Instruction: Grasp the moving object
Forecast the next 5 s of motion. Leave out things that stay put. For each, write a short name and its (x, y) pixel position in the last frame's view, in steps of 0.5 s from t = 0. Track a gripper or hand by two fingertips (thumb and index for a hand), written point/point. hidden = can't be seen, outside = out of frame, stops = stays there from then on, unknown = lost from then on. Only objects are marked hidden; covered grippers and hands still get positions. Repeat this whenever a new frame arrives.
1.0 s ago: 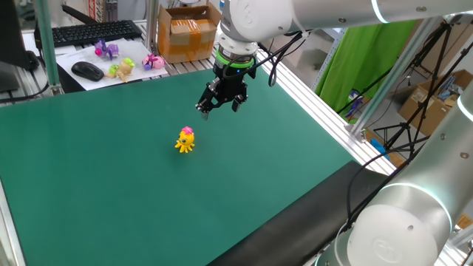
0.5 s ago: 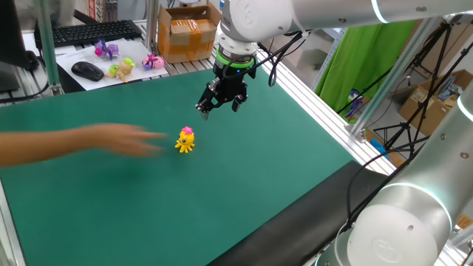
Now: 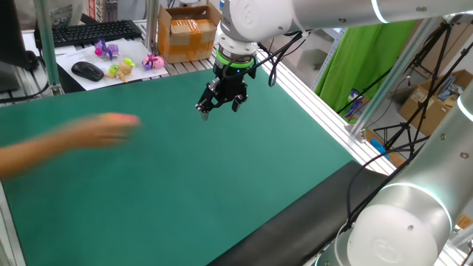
yellow turtle toy with blue flippers: hidden (177, 143) (182, 144) (186, 144) (189, 145) (191, 147) (191, 148) (195, 147) (197, 148) stops
human hand: (118, 115)/(138, 123) (161, 149)/(177, 139) outside outside outside outside outside outside outside outside outside
gripper: (203, 119)/(232, 111) (203, 122)/(230, 116) (207, 125)/(222, 123) (209, 125)/(216, 124) (196, 125)/(210, 123) (187, 124)/(211, 120) (181, 126)/(212, 121) (178, 133)/(206, 128) (179, 138)/(202, 134) (182, 141)/(204, 136) (185, 142)/(206, 136)

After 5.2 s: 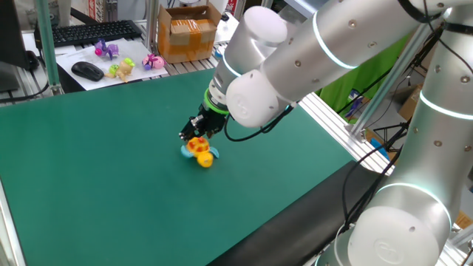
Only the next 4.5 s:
yellow turtle toy with blue flippers: (200, 151) (199, 152) (197, 153) (197, 155) (197, 155) (197, 154) (196, 149) (202, 143) (202, 141) (202, 138)
gripper: (185, 143)/(206, 137) (185, 147)/(207, 141) (188, 149)/(204, 145) (187, 152)/(203, 149) (182, 153)/(204, 149) (185, 152)/(202, 149) (184, 146)/(201, 142) (189, 140)/(207, 136) stops

